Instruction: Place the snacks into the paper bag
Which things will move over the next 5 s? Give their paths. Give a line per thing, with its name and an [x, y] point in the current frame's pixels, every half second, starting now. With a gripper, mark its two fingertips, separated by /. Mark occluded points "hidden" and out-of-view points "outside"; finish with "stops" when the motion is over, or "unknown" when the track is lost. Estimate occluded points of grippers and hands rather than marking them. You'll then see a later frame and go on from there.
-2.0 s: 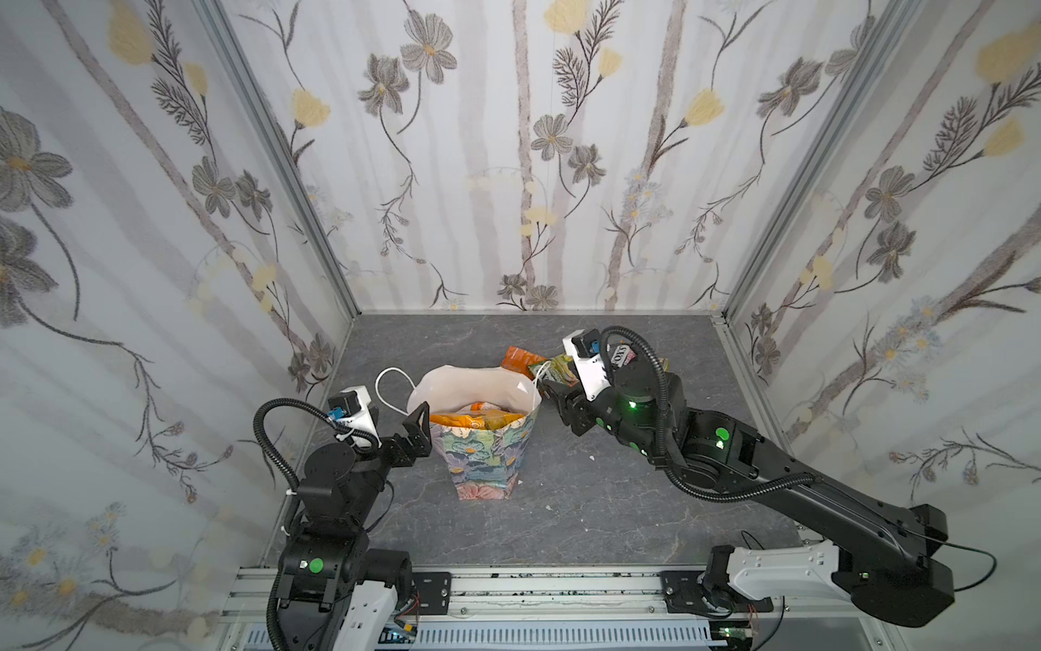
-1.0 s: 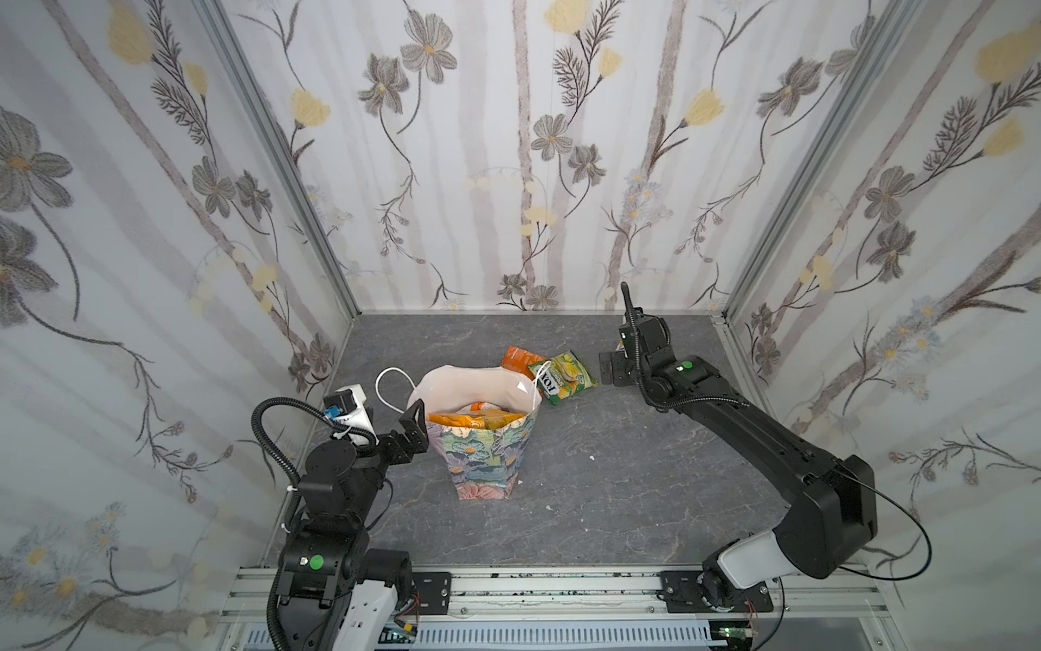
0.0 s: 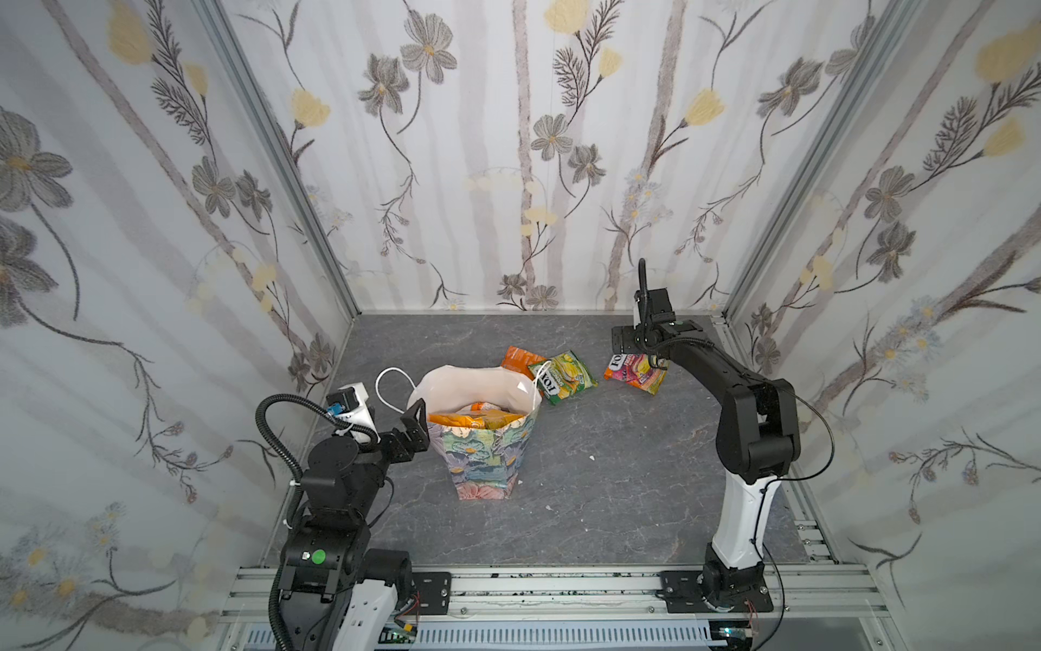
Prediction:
pink and orange candy packet: [636, 369] [636, 370] [636, 373] [638, 391] [635, 402] [634, 404] [634, 404] [634, 404] [637, 406] [650, 407] [649, 395]
robot's right gripper: [617, 341]/[652, 339] [611, 344]/[645, 343] [607, 359]/[639, 359] [609, 388]/[641, 391] [617, 404]/[652, 407] [633, 433]/[658, 441] [633, 429]/[653, 437] [631, 426]/[649, 433] [641, 429]/[641, 429] [647, 415]/[648, 415] [649, 389]/[649, 389]

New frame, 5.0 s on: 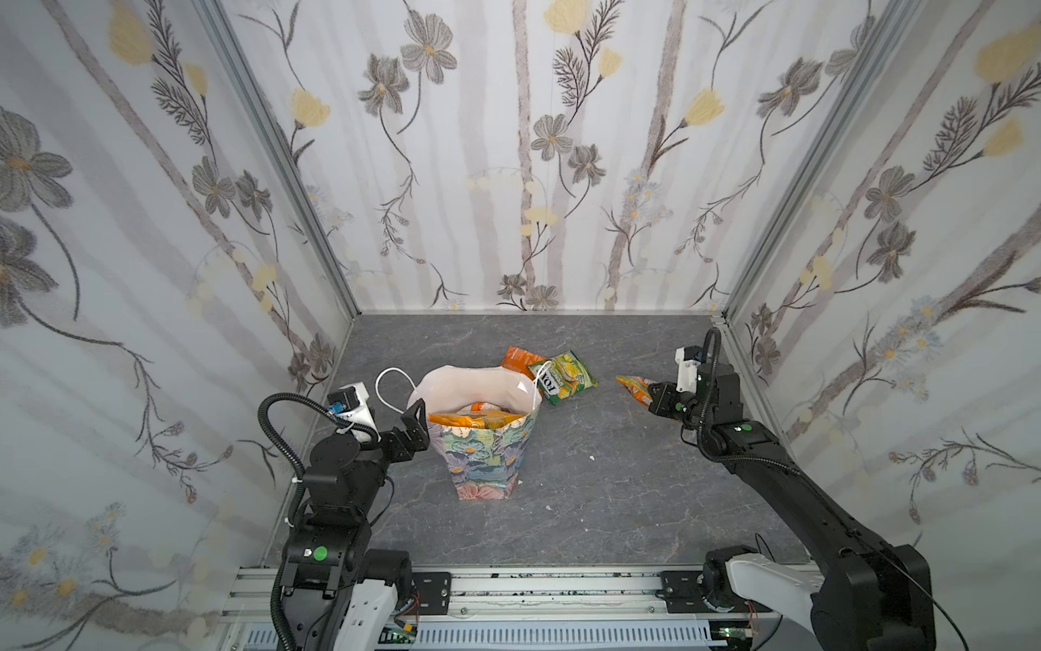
pink and orange candy packet: [649, 394] [634, 378] [604, 352] [584, 328] [562, 315] [526, 332] [495, 344] [473, 361] [464, 371] [469, 380] [472, 386]
robot's right gripper: [648, 387]/[648, 388] [635, 367]/[635, 367] [608, 341]/[608, 341] [592, 318]/[592, 318] [573, 302]/[574, 302] [538, 318]/[538, 317] [497, 328]/[498, 327] [476, 344]/[477, 343] [466, 359]/[466, 358] [471, 363]/[472, 362] [475, 372]/[476, 371]

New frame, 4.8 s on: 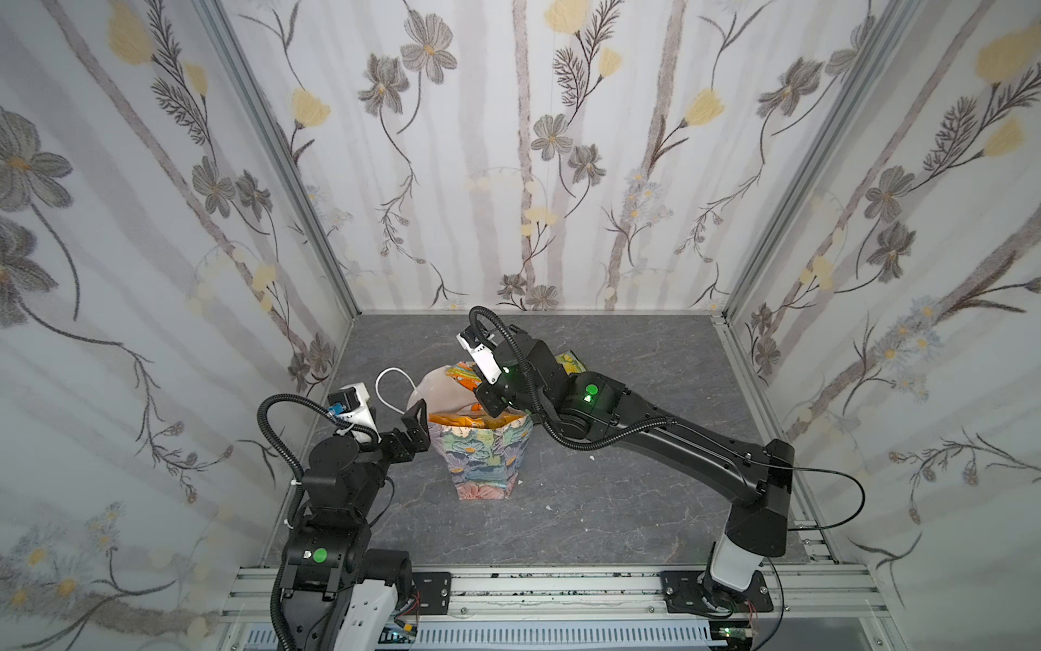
pink and orange candy packet: [472, 384] [472, 387] [478, 396] [484, 405] stops
robot's right gripper: [474, 368]/[475, 368] [470, 377]/[479, 368] [466, 381]/[476, 371] [552, 381]/[563, 373] [597, 387]/[610, 383] [575, 389]/[598, 385] [554, 360]/[588, 352] [547, 373]/[581, 367] [550, 374]/[584, 368] [552, 378]/[585, 374] [566, 395]/[599, 389]

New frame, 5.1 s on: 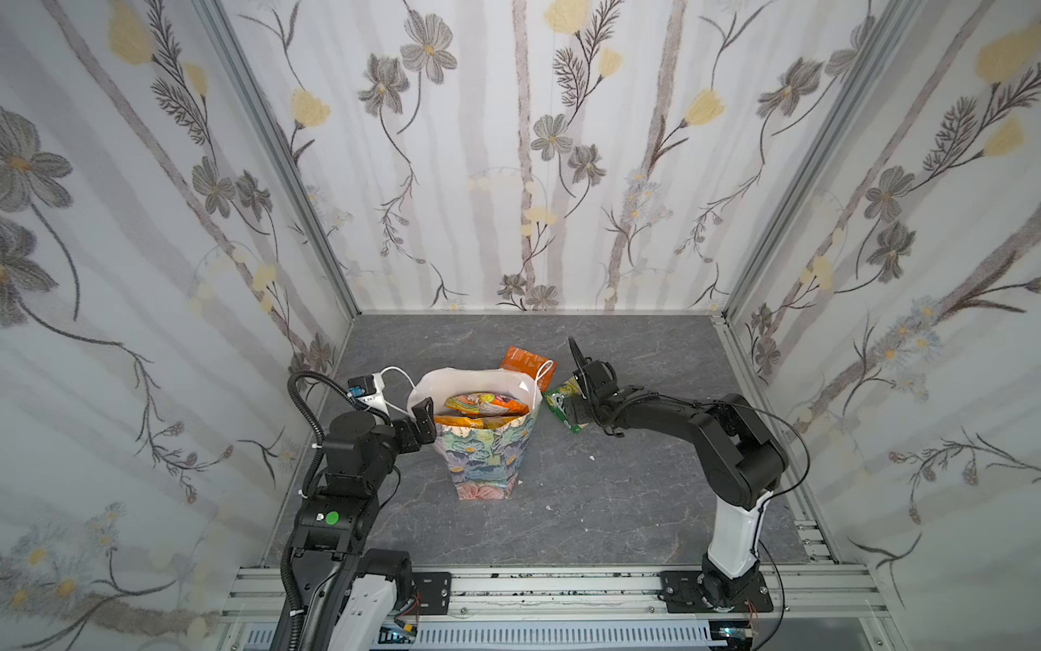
robot's right gripper: [570, 410]/[603, 402] [581, 411]/[617, 404] [611, 411]/[632, 412] [610, 418]/[626, 419] [608, 417]/[620, 417] [609, 415]/[609, 415] [608, 402]/[608, 402] [578, 415]/[593, 410] [553, 448]/[573, 437] [552, 445]/[572, 433] [565, 437]/[567, 436]

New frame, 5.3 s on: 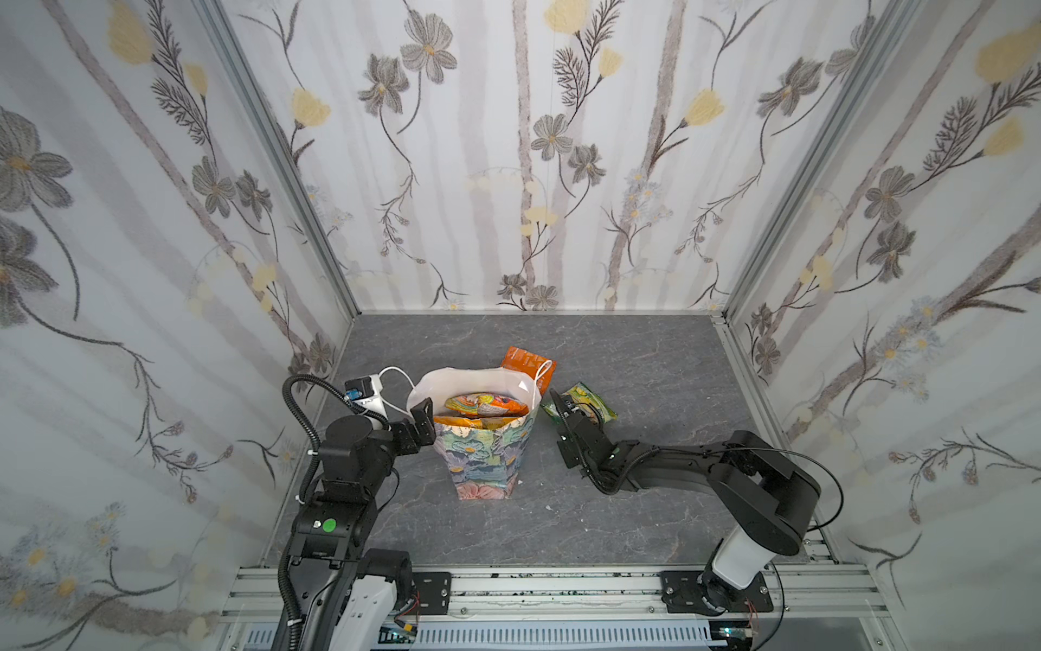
green and yellow candy packet: [577, 412] [582, 406] [582, 397] [584, 387] [585, 371] [588, 354] [577, 335] [536, 335] [502, 356] [495, 370] [498, 374]
robot's right gripper: [572, 432]/[572, 432] [582, 412]/[583, 412] [583, 393]/[583, 393] [586, 371]/[586, 370] [591, 358]/[592, 358] [596, 346]/[597, 346] [590, 312]/[591, 312] [543, 298]/[543, 297] [500, 329]/[500, 329] [491, 348]/[492, 348] [498, 352]/[499, 352]

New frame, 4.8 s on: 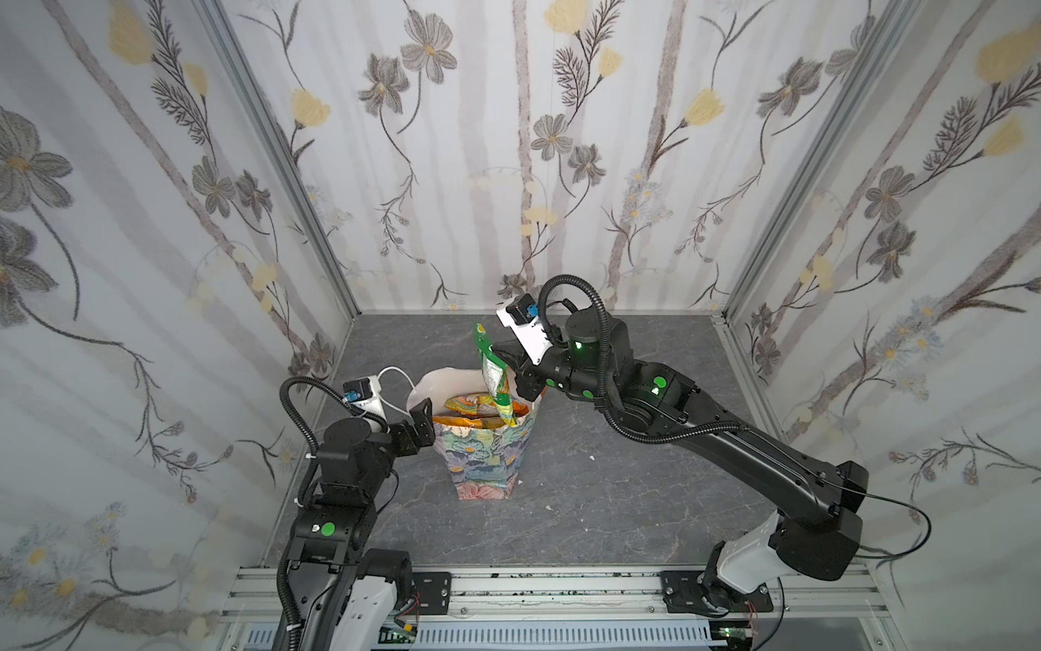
green and yellow candy packet: [494, 374] [503, 374] [498, 379] [493, 384] [487, 393] [489, 398] [490, 403] [494, 407] [494, 408] stops
robot's left gripper: [382, 409]/[428, 402] [382, 409]/[428, 402] [381, 409]/[428, 402] [382, 409]/[428, 402] [381, 409]/[428, 402] [380, 409]/[428, 401] [412, 364]/[448, 364] [442, 368]/[476, 373] [480, 392]/[504, 399] [482, 401]/[490, 403] [474, 403]/[481, 405]
robot's right gripper: [493, 349]/[494, 348] [504, 347]/[505, 346] [499, 345]/[500, 344] [476, 361]/[477, 360] [472, 369]/[473, 369] [471, 384]/[481, 370] [525, 398]/[545, 379] [526, 398]/[535, 390] [538, 395]/[538, 394] stops

